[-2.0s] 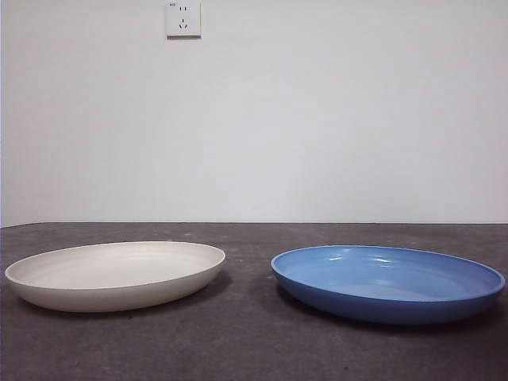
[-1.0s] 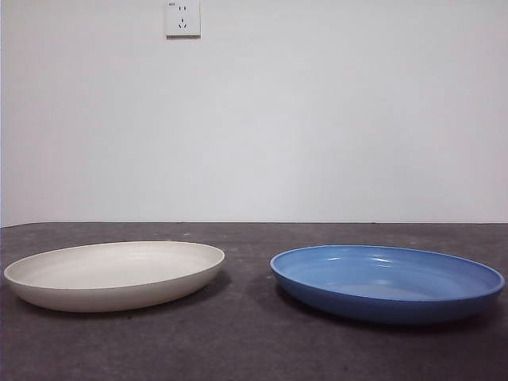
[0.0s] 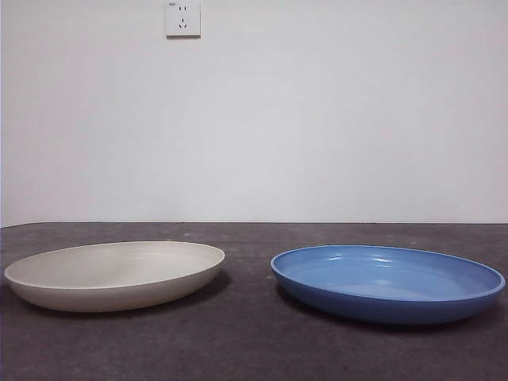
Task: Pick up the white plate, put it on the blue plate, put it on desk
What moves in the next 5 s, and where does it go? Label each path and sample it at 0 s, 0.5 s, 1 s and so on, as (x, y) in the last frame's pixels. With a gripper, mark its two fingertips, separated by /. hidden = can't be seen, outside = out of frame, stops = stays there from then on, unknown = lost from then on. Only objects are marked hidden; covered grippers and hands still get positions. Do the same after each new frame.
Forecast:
white plate: (115, 275) (115, 275) (115, 275) (115, 275) (115, 275) (115, 275) (115, 275) (115, 275) (115, 275) (116, 275) (131, 260)
left gripper: outside outside outside outside (46, 47)/(0, 93) (65, 153)/(3, 205) (81, 199)/(15, 254) (87, 227)/(20, 281) (75, 246)/(27, 279) (55, 267)/(34, 275) (61, 255)/(44, 258)

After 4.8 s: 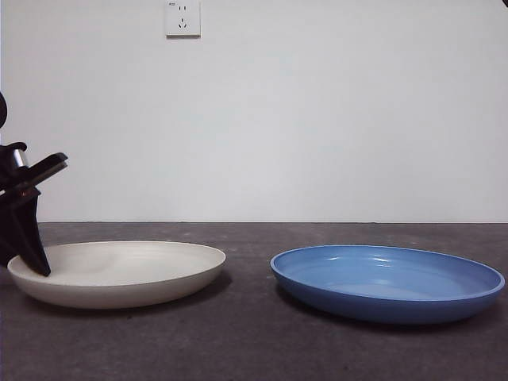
white plate: (117, 274) (150, 243) (253, 181) (343, 194) (373, 231) (387, 255) (385, 266) stops
left gripper: (48, 275)/(35, 276) (78, 230)/(58, 235) (176, 169)/(162, 177) (257, 183)/(248, 197) (277, 213)/(268, 229) (292, 231)/(279, 245) (321, 208)/(274, 240) (319, 150)/(251, 196) outside outside outside

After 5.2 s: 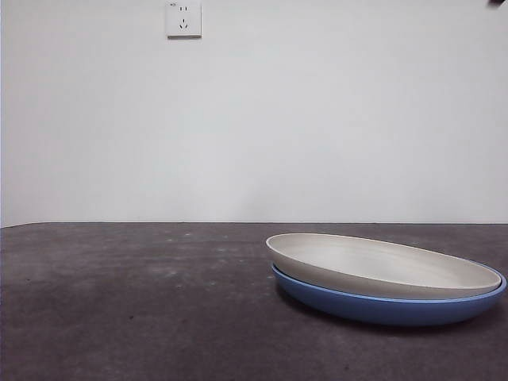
white plate: (383, 269) (383, 269) (383, 269) (383, 269) (384, 270) (381, 265) (338, 241) (261, 224) (233, 246) (242, 264) (245, 266)
blue plate: (387, 284) (387, 284) (387, 284) (387, 284) (389, 286) (387, 281) (343, 256) (265, 239) (237, 260) (246, 277) (248, 279)
right gripper: (491, 6)/(506, 40) (436, 153)/(506, 191) (418, 211)/(497, 251) (412, 249)/(482, 283) (457, 274)/(479, 287) (464, 266)/(474, 273) (422, 235)/(432, 242) (349, 220)/(359, 225) (321, 239)/(331, 242) (327, 264)/(343, 266) (314, 239)/(374, 257)

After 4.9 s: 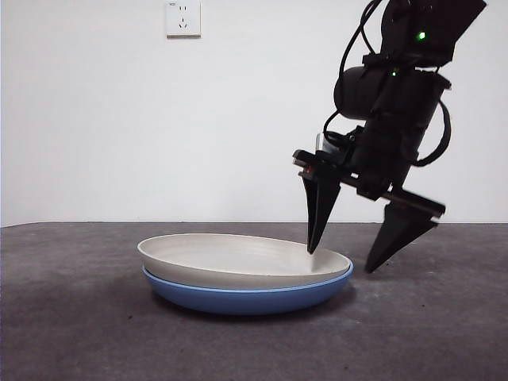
right gripper: (310, 254)/(368, 272) (338, 131)/(414, 149) outside outside outside outside outside outside outside outside outside

